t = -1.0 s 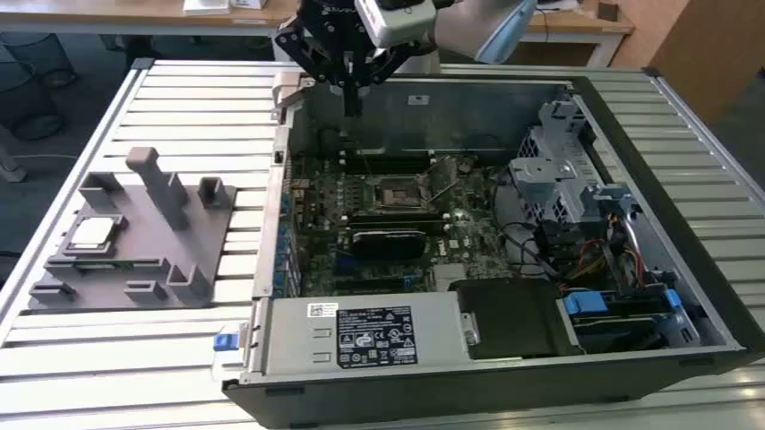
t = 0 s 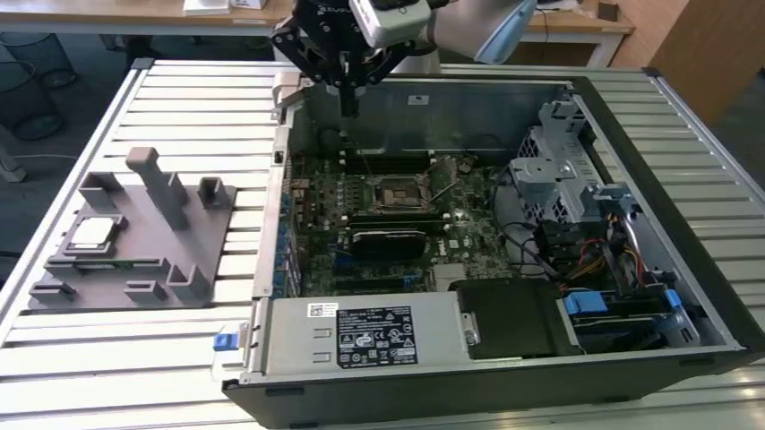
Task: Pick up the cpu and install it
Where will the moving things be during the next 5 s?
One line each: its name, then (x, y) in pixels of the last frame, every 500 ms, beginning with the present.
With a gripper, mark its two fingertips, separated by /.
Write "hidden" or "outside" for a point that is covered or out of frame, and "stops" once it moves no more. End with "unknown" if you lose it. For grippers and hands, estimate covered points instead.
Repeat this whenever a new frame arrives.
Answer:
gripper: (350, 124)/(349, 124) (345, 124)/(344, 124) (340, 124)/(339, 124) (336, 124)/(335, 124) (333, 125)/(332, 125) (330, 125)/(329, 125) (328, 125)/(327, 125) (325, 125)/(324, 125) (322, 125)/(321, 125) stops

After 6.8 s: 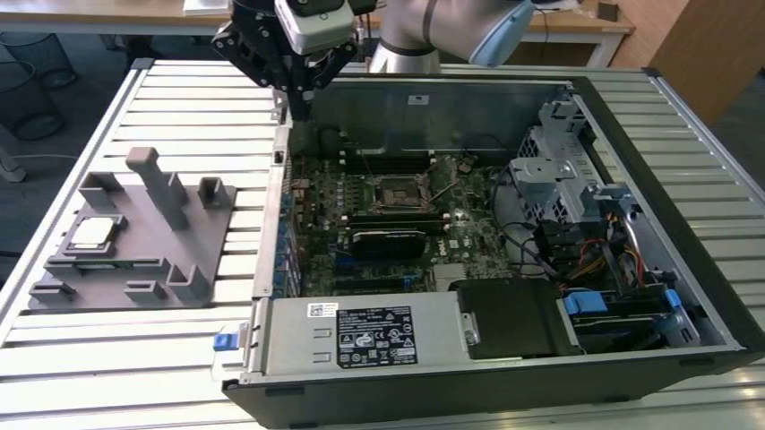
gripper: (303, 128)/(303, 128) (299, 128)/(298, 128) (295, 129)/(294, 129) (290, 129)/(290, 129) (286, 130)/(286, 130) (282, 130)/(282, 130) (279, 131)/(278, 131) (276, 131)/(275, 131) (273, 131)/(273, 131) stops

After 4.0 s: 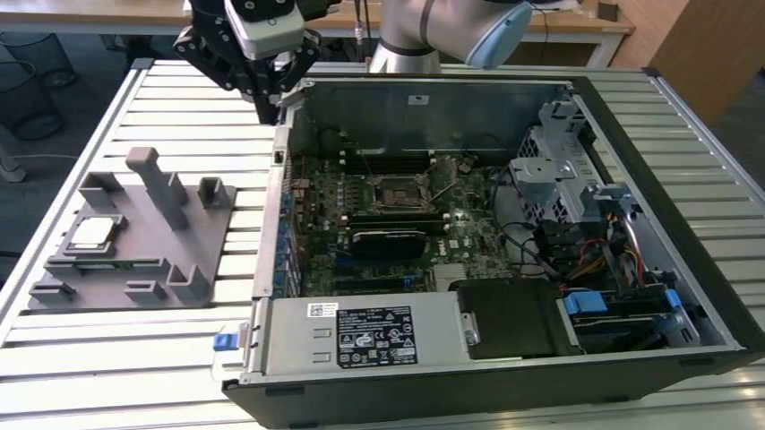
gripper: (273, 131)/(273, 131) (271, 132)/(270, 132) (268, 132)/(268, 132) (266, 133)/(265, 133) (262, 133)/(261, 133) (258, 133)/(258, 133) (256, 134)/(255, 134) (253, 134)/(252, 134) (250, 135)/(249, 135) (247, 135)/(246, 135) (244, 136)/(243, 136)

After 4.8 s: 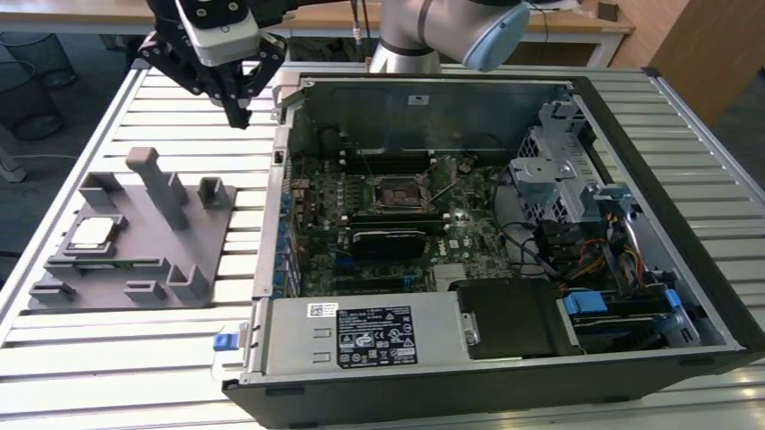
gripper: (245, 135)/(244, 135) (242, 136)/(241, 136) (238, 136)/(238, 136) (235, 137)/(234, 137) (232, 137)/(231, 137) (228, 138)/(227, 138) (224, 138)/(224, 138) (221, 139)/(220, 139) (217, 139)/(217, 139) (214, 139)/(213, 139) (210, 140)/(210, 140)

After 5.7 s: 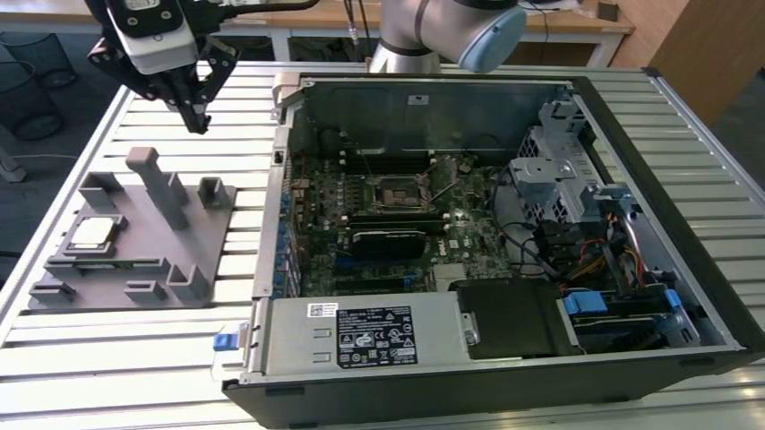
gripper: (205, 141)/(205, 141) (202, 141)/(201, 141) (198, 141)/(198, 141) (194, 142)/(194, 142) (191, 142)/(190, 142) (187, 143)/(186, 143) (183, 143)/(182, 143) (179, 144)/(179, 144) (175, 144)/(175, 144) (171, 145)/(171, 145) (166, 145)/(165, 145)

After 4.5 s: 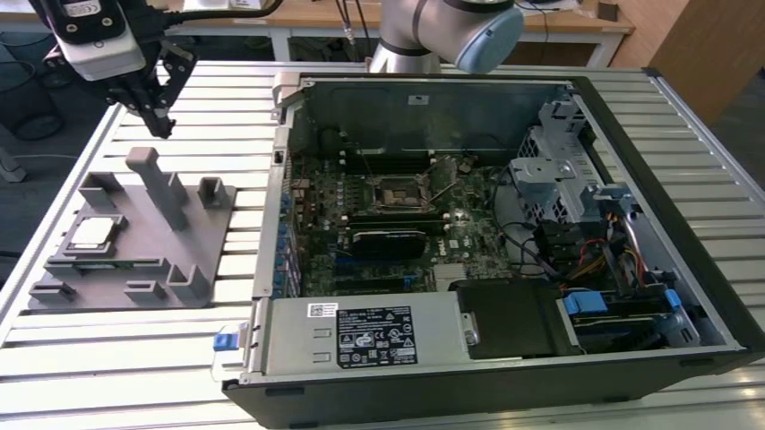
gripper: (171, 145)/(171, 145) (166, 145)/(165, 145) (159, 146)/(158, 146) (151, 147)/(151, 147) (145, 148)/(144, 148) (138, 149)/(137, 149) (130, 150)/(129, 150) (118, 151)/(117, 151) (107, 152)/(107, 152) (96, 153)/(95, 153) (84, 154)/(83, 154)

